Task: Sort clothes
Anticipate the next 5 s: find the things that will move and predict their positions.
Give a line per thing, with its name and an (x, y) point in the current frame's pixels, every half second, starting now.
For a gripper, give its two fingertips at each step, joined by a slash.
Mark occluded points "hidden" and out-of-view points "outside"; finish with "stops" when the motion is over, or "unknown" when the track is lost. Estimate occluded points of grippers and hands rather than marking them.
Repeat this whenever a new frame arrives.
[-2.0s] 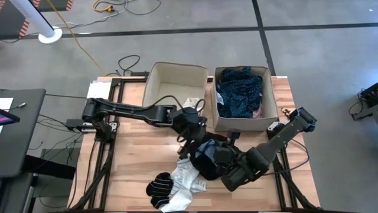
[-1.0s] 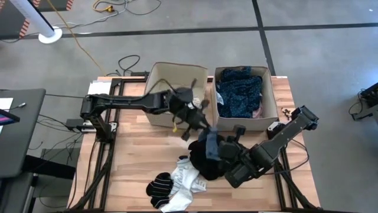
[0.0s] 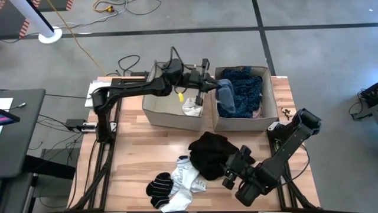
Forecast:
blue sock: (226, 95) (236, 100) (229, 107) (226, 107) (226, 107) (226, 107) (226, 107) (226, 107) (226, 107) (226, 107) hidden
black garment: (214, 155) (214, 155) (214, 155) (214, 155) (214, 155) (214, 155) (214, 153) (213, 152) (213, 148) (215, 135) (224, 112)
robot's left gripper: (224, 85)/(224, 85) (237, 89)/(237, 89) (228, 97)/(225, 102) (222, 89)/(217, 96) (199, 85)/(194, 96) (190, 106)/(185, 115) (186, 125)/(180, 133) (187, 128)/(181, 136) (191, 126)/(186, 134) (196, 123)/(190, 132) (193, 126)/(186, 135)
robot's right gripper: (220, 163)/(225, 155) (219, 173)/(223, 164) (220, 174)/(223, 165) (221, 175)/(224, 166) (218, 170)/(221, 161) (215, 163)/(220, 150) (214, 160)/(219, 146) (214, 153)/(216, 148) (212, 154)/(213, 153) (220, 138)/(220, 136) (232, 100)/(233, 98)

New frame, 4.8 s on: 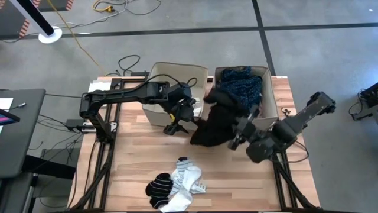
blue sock: hidden hidden (226, 107) (226, 107) (226, 107) (227, 108) (227, 108) (227, 108) (227, 108) (223, 112) (216, 120)
black garment: (220, 118) (229, 102) (239, 86) (238, 86) (235, 86) (234, 85) (234, 93) (234, 97) (233, 99) (228, 103) (218, 109)
beige fabric bin: (175, 96) (175, 96) (175, 96) (175, 96) (175, 96) (175, 96) (175, 96) (175, 96) (175, 96) (169, 97) (159, 100)
fabric bin with dark clothes: (244, 99) (244, 99) (244, 99) (244, 99) (244, 99) (244, 99) (244, 99) (244, 99) (244, 99) (237, 101) (224, 106)
robot's left gripper: (195, 124)/(189, 133) (193, 125)/(187, 134) (218, 100)/(213, 112) (227, 100)/(221, 114) (229, 100)/(228, 105) (230, 94)/(230, 95) (230, 101)/(230, 102) (225, 96)/(223, 102) (196, 91)/(195, 99) (173, 128)/(169, 135) (189, 127)/(187, 134)
robot's right gripper: (225, 117)/(226, 116) (248, 77)/(249, 76) (248, 81)/(249, 79) (243, 83)/(245, 81) (238, 83)/(240, 80) (244, 72)/(246, 70) (246, 80)/(249, 79) (248, 94)/(250, 92) (244, 99)/(246, 98) (231, 101)/(232, 100) (224, 102)/(225, 100)

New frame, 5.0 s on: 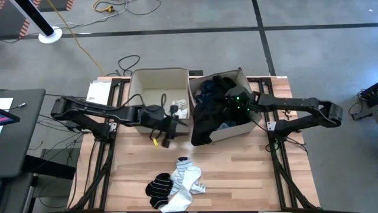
robot's left gripper: (189, 127)/(187, 134) (202, 119)/(200, 127) (207, 123)/(206, 124) (208, 109)/(208, 109) (207, 103)/(207, 103) (203, 104)/(202, 106) (204, 97)/(203, 106) (196, 87)/(195, 98) (171, 114)/(168, 124) (166, 138)/(163, 146) (164, 148)/(160, 155)
robot's right gripper: (224, 102)/(225, 100) (224, 101)/(226, 99) (225, 101)/(226, 99) (225, 101)/(226, 99) (225, 101)/(226, 99) (225, 101)/(226, 99) (225, 101)/(226, 99) (225, 101)/(226, 99) (219, 92)/(221, 91) (226, 95)/(229, 91) (226, 103)/(230, 92)

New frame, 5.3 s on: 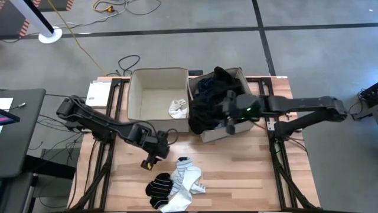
black garment: (217, 102) (217, 102) (217, 101) (218, 100) (219, 99) (220, 98) (221, 98) (223, 98) stops
robot's left gripper: (166, 152)/(162, 160) (165, 157)/(162, 165) (166, 160)/(162, 168) (168, 162)/(164, 170) (166, 164)/(162, 172) (165, 163)/(160, 171) (168, 161)/(163, 169) (168, 160)/(164, 168) (168, 160)/(163, 168) (164, 163)/(159, 171) (164, 172)/(159, 179)
robot's right gripper: (213, 120)/(214, 107) (205, 114)/(207, 102) (211, 100)/(211, 100) (222, 101)/(222, 101) (222, 104)/(222, 104) (221, 98)/(224, 94) (212, 113)/(214, 102) (206, 108)/(208, 98) (213, 102)/(213, 102) (213, 105)/(214, 104) (215, 99)/(219, 92)

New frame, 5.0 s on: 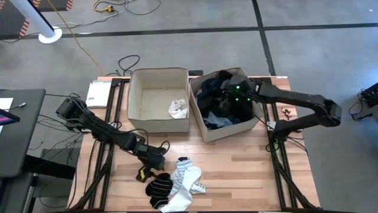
black striped sock: (161, 189) (161, 189) (161, 189) (161, 189) (163, 183) (166, 177) (174, 162) (180, 153) (182, 152) (182, 155) (181, 157)
black striped sock: (158, 187) (158, 187) (158, 187) (158, 186) (161, 182) (164, 176) (173, 164) (178, 157) (178, 156) stops
robot's left gripper: (164, 172)/(159, 179) (165, 174)/(159, 181) (166, 171)/(160, 178) (170, 171)/(165, 178) (171, 171)/(171, 172) (175, 166)/(175, 166) (179, 154)/(179, 154) (184, 145)/(184, 145) (185, 142)/(185, 142) (185, 145)/(185, 145) (173, 133)/(171, 140)
robot's right gripper: (215, 99)/(219, 92) (216, 96)/(222, 86) (209, 120)/(210, 106) (204, 140)/(203, 124) (199, 152)/(197, 137) (208, 156)/(204, 140) (208, 169)/(203, 152) (188, 167)/(188, 152) (184, 158)/(187, 145) (185, 152)/(186, 152) (185, 151)/(185, 151)

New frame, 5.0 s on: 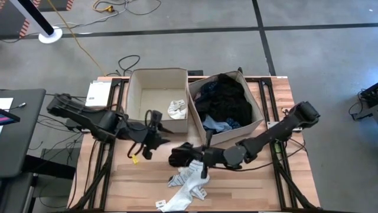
black striped sock: (181, 157) (199, 121) (211, 106) (214, 108) (218, 110) stops
black striped sock: (180, 154) (180, 154) (180, 154) (180, 154) (180, 154) (180, 154) (181, 153) (177, 156) (187, 141) (190, 141) (191, 143)
robot's left gripper: (173, 133)/(171, 140) (167, 147)/(163, 156) (172, 160)/(167, 167) (176, 165)/(171, 171) (177, 163)/(172, 169) (178, 165)/(176, 168) (175, 162)/(175, 162) (176, 154)/(176, 154) (181, 142)/(181, 142) stops
robot's right gripper: (185, 151)/(185, 151) (201, 114)/(201, 114) (213, 99)/(213, 99) (216, 108)/(216, 108) (223, 113)/(223, 113) (224, 115)/(225, 114) (226, 118)/(230, 112) (227, 119)/(231, 110) (211, 139)/(212, 127) (196, 149)/(196, 137) (192, 146)/(192, 136)

